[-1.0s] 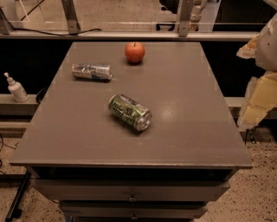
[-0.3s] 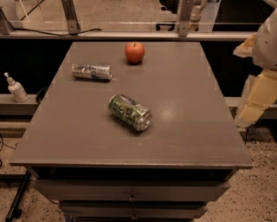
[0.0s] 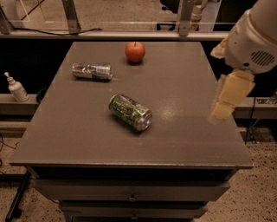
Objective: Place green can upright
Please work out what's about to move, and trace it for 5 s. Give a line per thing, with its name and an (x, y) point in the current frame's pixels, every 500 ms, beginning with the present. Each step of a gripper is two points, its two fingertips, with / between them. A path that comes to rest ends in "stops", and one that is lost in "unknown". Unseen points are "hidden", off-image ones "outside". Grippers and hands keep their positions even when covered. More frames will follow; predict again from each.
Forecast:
green can: (130, 112) (130, 112) (130, 112) (130, 112) (130, 112) (131, 110) (133, 108) (134, 102) (135, 87) (138, 75) (140, 67)
robot gripper: (212, 121)/(212, 54) (163, 119)/(174, 57) (137, 118)/(154, 64) (122, 118)/(142, 72) (106, 118)/(131, 81) (111, 116)/(132, 87) (115, 114)/(133, 94) (117, 108)/(133, 93) (115, 92)/(131, 78) (119, 78)/(131, 64) (120, 67)/(130, 55)

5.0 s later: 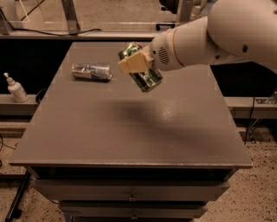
green can: (140, 67) (143, 68) (143, 72) (147, 81) (150, 90) (152, 96) stops
robot gripper: (120, 67)/(130, 55) (124, 66)/(134, 53) (127, 72)/(137, 56) (131, 82)/(140, 66) (136, 93)/(143, 75) (139, 101)/(146, 81) (140, 102)/(147, 81) (145, 109)/(155, 82) (159, 129)/(174, 84) (185, 123)/(200, 77) (222, 107)/(240, 59)

